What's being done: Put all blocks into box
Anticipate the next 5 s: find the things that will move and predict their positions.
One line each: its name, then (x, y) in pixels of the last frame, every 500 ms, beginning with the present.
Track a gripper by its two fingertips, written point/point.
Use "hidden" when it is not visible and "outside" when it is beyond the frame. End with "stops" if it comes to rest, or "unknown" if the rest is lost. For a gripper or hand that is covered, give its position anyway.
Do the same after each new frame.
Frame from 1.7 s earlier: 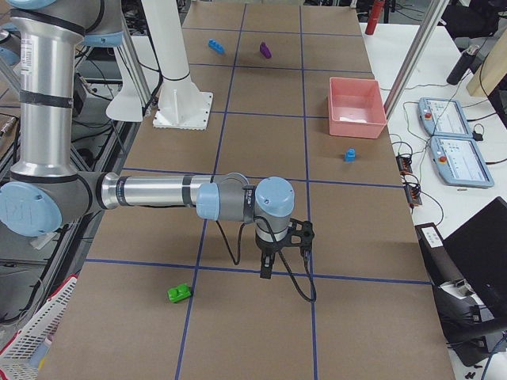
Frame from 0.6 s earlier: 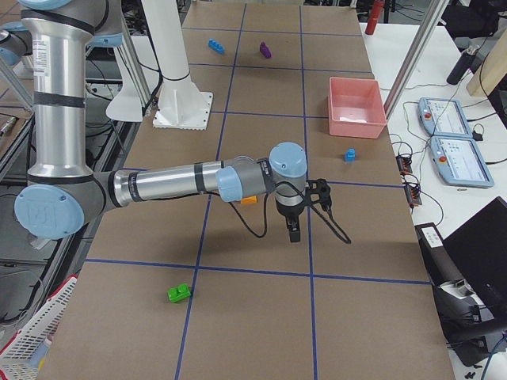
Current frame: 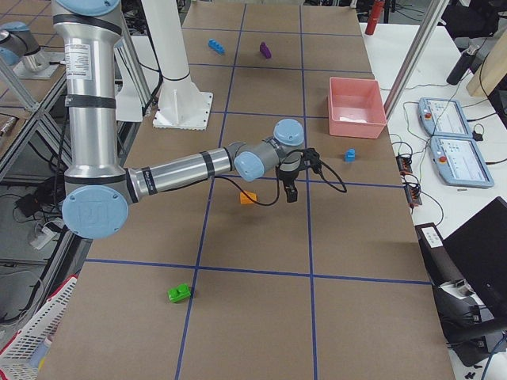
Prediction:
orange block: (248, 198) (248, 198) (248, 198) (248, 196) (249, 194) (273, 165) (297, 137) (313, 117) (325, 100) (337, 83) (347, 78)
robot's left gripper: outside outside outside outside outside (292, 4)/(287, 9) (281, 22)/(273, 27) (272, 34)/(262, 39) (270, 39)/(259, 44) (271, 42)/(260, 47) (270, 46)/(259, 51)
robot's right gripper: (283, 181)/(290, 201) (267, 172)/(271, 190) (251, 182)/(254, 200) (243, 186)/(246, 203) (244, 190)/(245, 196) (259, 177)/(260, 184) (288, 139)/(290, 146) (308, 100)/(312, 107) (316, 84)/(320, 90) (328, 78)/(332, 84) (343, 76)/(347, 81)

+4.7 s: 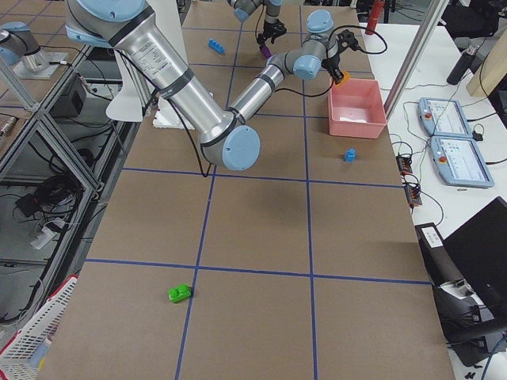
orange block: (342, 77) (350, 78) (357, 79) (364, 81) (354, 98) (347, 110) (345, 114) (345, 114) (345, 114) hidden hidden
purple block: (265, 51) (264, 50) (263, 49) (262, 48) (265, 46) (279, 37) (301, 34) (325, 37) (343, 51) (351, 61) (358, 72)
robot's left gripper: (271, 44)/(260, 49) (269, 47)/(259, 52) (265, 49)/(261, 51) (262, 47)/(258, 49) (262, 45)/(259, 46) (276, 36)/(273, 37) (293, 33)/(292, 33) (320, 38)/(320, 39) (342, 56)/(343, 57) (356, 72)/(358, 74) (357, 79)/(359, 82)
robot's right gripper: (334, 78)/(338, 83) (347, 75)/(351, 80) (354, 74)/(358, 79) (359, 79)/(362, 84) (349, 93)/(353, 98) (351, 85)/(358, 97) (354, 89)/(362, 102) (353, 120)/(364, 133) (353, 133)/(364, 147) (349, 139)/(358, 154) (346, 145)/(354, 160)

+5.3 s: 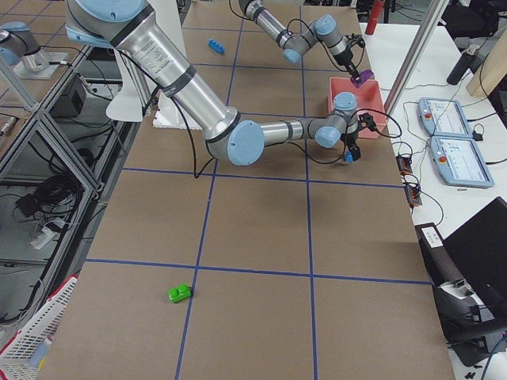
purple block: (362, 78) (357, 94) (354, 105) hidden hidden hidden hidden (353, 105) stops
small blue block: (349, 155) (349, 156) (351, 154) (356, 144) (361, 134) (361, 125) (359, 116) (357, 107) hidden hidden hidden
robot's left gripper: (357, 80)/(359, 83) (355, 81)/(358, 85) (353, 77)/(358, 84) (349, 68)/(353, 74) (326, 51)/(329, 57) (297, 37)/(296, 45) (276, 28)/(272, 36) (267, 23)/(259, 31) (257, 21)/(248, 28) (242, 28)/(234, 34) (229, 39)/(220, 45)
robot's right gripper: (347, 145)/(355, 160) (347, 147)/(355, 161) (347, 151)/(354, 162) (351, 152)/(354, 157) (359, 136)/(362, 141) (368, 116)/(371, 122) (367, 106)/(370, 112) (357, 100)/(360, 105) (356, 96)/(360, 103) (354, 75)/(359, 89) (347, 58)/(348, 73)

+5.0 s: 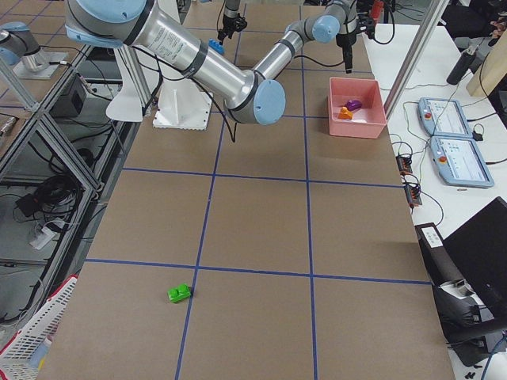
long blue block: (216, 47) (216, 47) (216, 47) (214, 45) (212, 43) (211, 41) (216, 32) (234, 36) (256, 41) (270, 41) (280, 42)
robot's left gripper: (229, 39)/(221, 45) (223, 39)/(214, 45) (219, 41)/(211, 47) (219, 45)/(211, 51) (215, 49)/(212, 51) (212, 42)/(209, 45) (217, 35)/(215, 37) (234, 40)/(232, 41) (261, 43)/(260, 45) (272, 44)/(271, 46) (280, 44)/(280, 46)
robot's right gripper: (347, 58)/(349, 73) (335, 62)/(334, 76) (322, 78)/(321, 90) (315, 95)/(316, 107) (317, 108)/(319, 121) (311, 132)/(316, 147) (286, 176)/(293, 194) (256, 218)/(264, 238) (222, 248)/(230, 271) (195, 269)/(201, 294) (186, 274)/(190, 298)

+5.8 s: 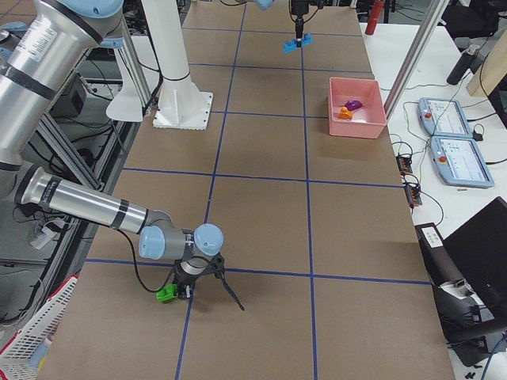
purple block: (353, 105) (353, 105) (353, 105) (353, 105) hidden hidden (363, 111) stops
long blue block: (297, 43) (326, 57) (345, 61) (360, 63) hidden hidden (345, 104) stops
green block: (168, 293) (167, 297) (206, 292) (253, 278) (304, 220) (346, 160) (339, 89) (344, 88) (346, 90) (343, 100) (341, 114)
robot's left gripper: (299, 47)/(299, 48) (325, 59)/(326, 62) (355, 63)/(356, 66) (360, 66)/(361, 69) (356, 69)/(358, 77) (360, 54)/(365, 62) (356, 38)/(360, 46) (351, 27)/(354, 35) (349, 24)/(351, 33) (339, 22)/(339, 32) (333, 21)/(333, 30)
robot's right gripper: (174, 284)/(176, 293) (174, 288)/(175, 298) (211, 287)/(212, 297) (261, 269)/(265, 280) (318, 225)/(323, 235) (357, 148)/(360, 158) (346, 84)/(348, 92) (349, 73)/(351, 79) (352, 84)/(354, 90) (351, 86)/(352, 92) (354, 77)/(357, 93)

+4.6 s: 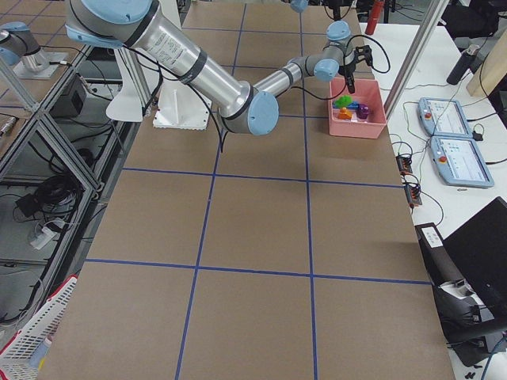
green block: (343, 101) (340, 115) hidden hidden hidden hidden (340, 117) stops
robot's left gripper: (338, 22)/(338, 31) (332, 20)/(332, 30) (311, 11)/(309, 21) (298, 2)/(293, 12) outside/(292, 3) outside outside outside stops
robot's right gripper: (351, 85)/(352, 92) (355, 77)/(358, 92) (351, 89)/(356, 103) (334, 140)/(345, 154) (320, 177)/(331, 196) (306, 204)/(313, 227) (296, 222)/(299, 249) (295, 223)/(296, 250) (295, 223)/(296, 251) (285, 235)/(286, 264) (280, 242)/(280, 271)

